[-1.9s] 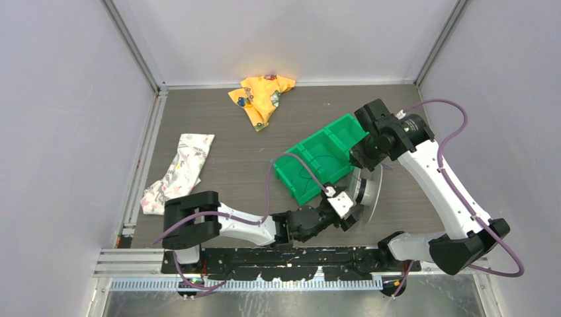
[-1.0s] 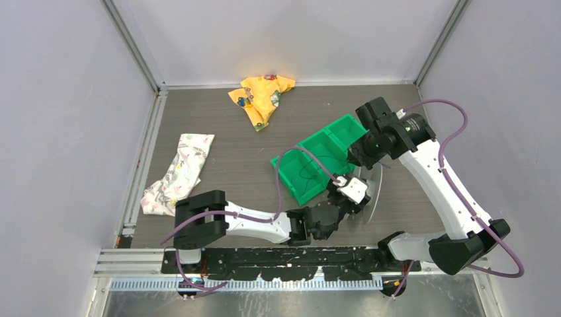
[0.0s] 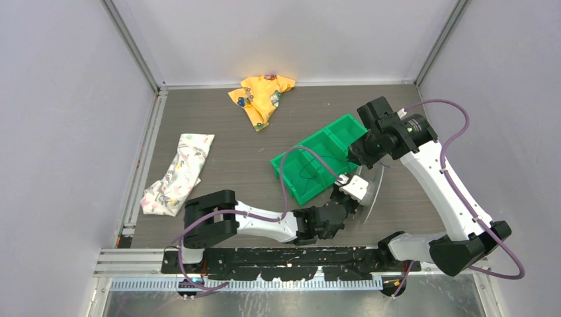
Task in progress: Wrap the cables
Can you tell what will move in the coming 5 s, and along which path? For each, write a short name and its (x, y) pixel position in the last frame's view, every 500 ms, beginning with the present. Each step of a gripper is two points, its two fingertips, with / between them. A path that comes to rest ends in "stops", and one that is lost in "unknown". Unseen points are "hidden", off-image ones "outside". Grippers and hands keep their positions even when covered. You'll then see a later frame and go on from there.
white spool: (366, 193) (361, 191) (327, 182) (283, 186) (253, 194) (245, 197) (248, 193) (247, 189) (243, 182) (243, 177) (244, 178)
thin dark cable: (322, 169) (320, 168) (311, 163) (300, 154) (275, 152) (267, 153) (267, 150) (266, 148) (265, 148) (263, 145) (260, 142)
robot's left gripper: (354, 177)/(360, 181) (355, 178)/(356, 179) (332, 170)/(333, 171) (282, 160)/(283, 161) (249, 165)/(250, 166) (241, 166)/(242, 167) (241, 160)/(242, 161) (243, 159)/(244, 160) (232, 150)/(233, 151) (232, 146)/(233, 147) (233, 145)/(233, 146)
robot's right gripper: (350, 159)/(350, 159) (351, 159)/(352, 160) (348, 153)/(369, 176) (351, 143)/(372, 150) (304, 147)/(319, 142) (298, 169)/(306, 151) (281, 192)/(289, 166) (274, 168)/(274, 168) (306, 160)/(306, 160) (295, 173)/(309, 162) (268, 160)/(283, 145)

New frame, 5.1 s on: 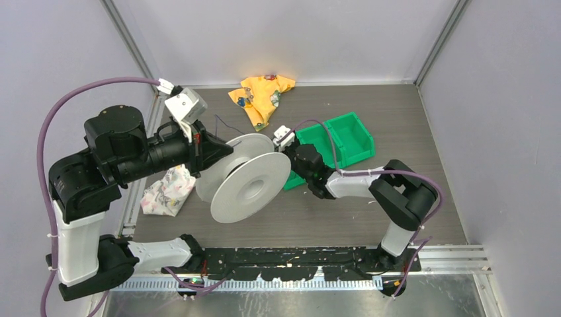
white spool: (244, 178) (247, 172) (255, 158) (258, 136) (258, 108) (258, 94) (265, 109) (281, 143) (279, 171) (278, 158) (279, 144)
thin dark cable: (259, 141) (270, 131) (298, 135) (315, 147) (305, 155) (292, 154) (297, 164) (301, 154) (309, 157) (308, 160) (301, 154)
robot's left gripper: (232, 146)/(232, 147) (234, 143)/(234, 144) (245, 131)/(246, 132) (239, 108)/(240, 108) (231, 82)/(232, 82) (233, 77)/(234, 77) (246, 83)/(247, 83) (282, 112)/(283, 112) (282, 140)/(282, 141) (277, 119)/(278, 120) (270, 104)/(270, 105)
robot's right gripper: (263, 151)/(278, 137) (289, 139)/(289, 139) (348, 146)/(348, 146) (355, 173)/(355, 173) (336, 190)/(336, 190) (312, 178)/(312, 178) (303, 157)/(304, 157) (306, 133)/(306, 132) (329, 129)/(329, 129) (300, 152)/(310, 143) (293, 158)/(308, 148)

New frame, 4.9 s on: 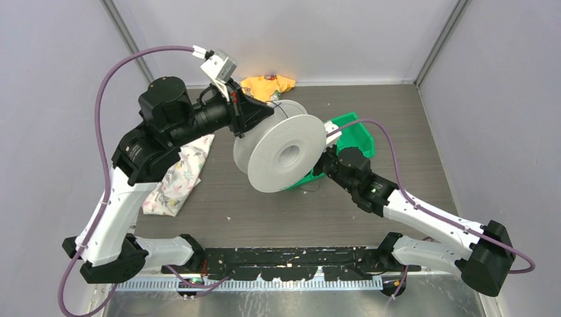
white spool: (280, 145) (275, 138) (264, 121) (263, 113) (277, 137) (281, 146) (271, 165) (263, 163) (267, 144) (270, 142) (272, 140)
thin dark cable: (302, 154) (297, 156) (285, 140) (282, 168) (282, 172) (283, 178) (291, 167) (278, 153) (270, 135) stops
robot's left gripper: (271, 106)/(272, 107) (263, 99)/(264, 99) (244, 86)/(246, 86) (242, 86)/(244, 85) (268, 103)/(269, 104) (282, 115)/(283, 115) (280, 136)/(281, 136) (270, 131)/(271, 132) (264, 109)/(265, 109) (264, 106)/(265, 107) (271, 108)/(272, 109)
robot's right gripper: (294, 156)/(308, 146) (293, 161)/(307, 153) (299, 159)/(299, 159) (274, 174)/(274, 173) (272, 163)/(272, 163) (277, 161)/(277, 160) (295, 146)/(297, 144) (299, 149)/(306, 143) (290, 166)/(309, 150) (282, 176)/(301, 160) (278, 183)/(297, 168)

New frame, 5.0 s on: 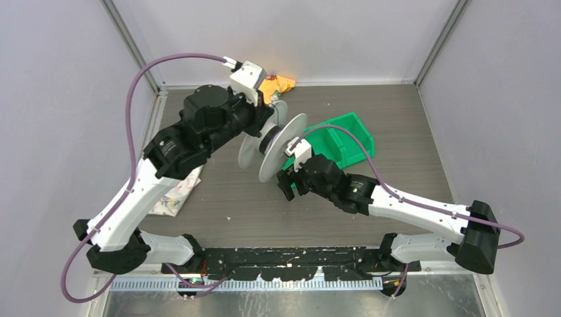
white spool: (273, 140) (280, 143) (273, 139) (270, 137) (271, 134) (274, 126) (278, 116) (271, 100) (269, 107) stops
thin dark cable: (272, 134) (279, 137) (271, 132) (267, 130) (268, 128) (271, 120) (275, 111) (266, 95) (266, 101) stops
robot's left gripper: (273, 108)/(274, 109) (278, 110)/(279, 110) (265, 103)/(266, 104) (262, 102)/(262, 102) (262, 100)/(263, 100) (260, 99)/(261, 99) (261, 90)/(262, 90) (250, 72)/(251, 72) (252, 80)/(253, 80) stops
robot's right gripper: (279, 184)/(297, 169) (283, 180)/(302, 165) (283, 180)/(302, 165) (272, 166)/(290, 157) (278, 151)/(278, 151) (279, 159)/(279, 159) (276, 170)/(290, 164) (302, 178)/(318, 161) (282, 184)/(289, 165) (270, 173)/(277, 156) (264, 162)/(273, 147)

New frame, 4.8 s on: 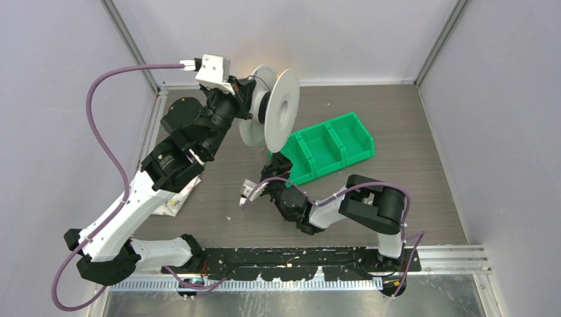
white spool: (269, 108) (271, 108) (272, 109) (271, 109) (271, 109) (271, 109) (271, 109) (271, 109) (274, 111) (277, 113) (279, 133)
thin dark cable: (266, 102) (267, 102) (267, 103) (267, 103) (267, 103) (267, 103) (267, 103) (267, 103) (271, 104) (275, 106) (279, 124)
robot's left gripper: (252, 79)/(254, 79) (254, 79)/(256, 79) (255, 80)/(257, 80) (255, 80)/(256, 80) (255, 79)/(256, 80) (255, 79)/(256, 80) (255, 79)/(256, 80) (255, 79)/(256, 80) (253, 78)/(254, 78) (263, 86)/(264, 86) (272, 101)/(273, 102)
robot's right gripper: (265, 164)/(274, 149) (263, 157)/(274, 141) (267, 139)/(271, 134) (265, 137)/(272, 130) (260, 156)/(266, 148) (262, 152)/(270, 143) (262, 139)/(266, 135) (262, 141)/(262, 141) (257, 137)/(257, 137) (250, 130)/(250, 130) (273, 108)/(273, 108)

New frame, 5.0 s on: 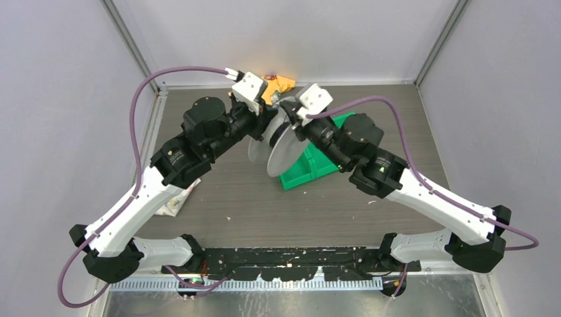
white spool: (279, 137) (281, 149) (278, 151) (273, 147) (275, 169) (259, 188) (248, 195) (246, 197) (213, 197) (201, 205) (200, 206)
thin dark cable: (280, 129) (284, 137) (281, 138) (272, 136) (277, 155) (262, 177) (249, 188) (246, 194) (214, 196) hidden hidden
robot's left gripper: (275, 108)/(276, 108) (282, 119)/(283, 120) (277, 121)/(278, 122) (271, 113)/(272, 114) (286, 130)/(286, 130) (263, 153)/(264, 153) (257, 161)/(258, 161) (253, 166)/(253, 166) (250, 149)/(254, 148) (239, 133)/(244, 132) (183, 165)/(190, 159)
robot's right gripper: (281, 102)/(281, 102) (289, 103)/(289, 103) (297, 104)/(298, 104) (301, 111)/(301, 111) (306, 134)/(306, 134) (273, 163)/(273, 163) (267, 172)/(267, 172) (263, 177)/(263, 177) (247, 177)/(247, 177) (243, 175)/(243, 175) (241, 178)/(241, 178)

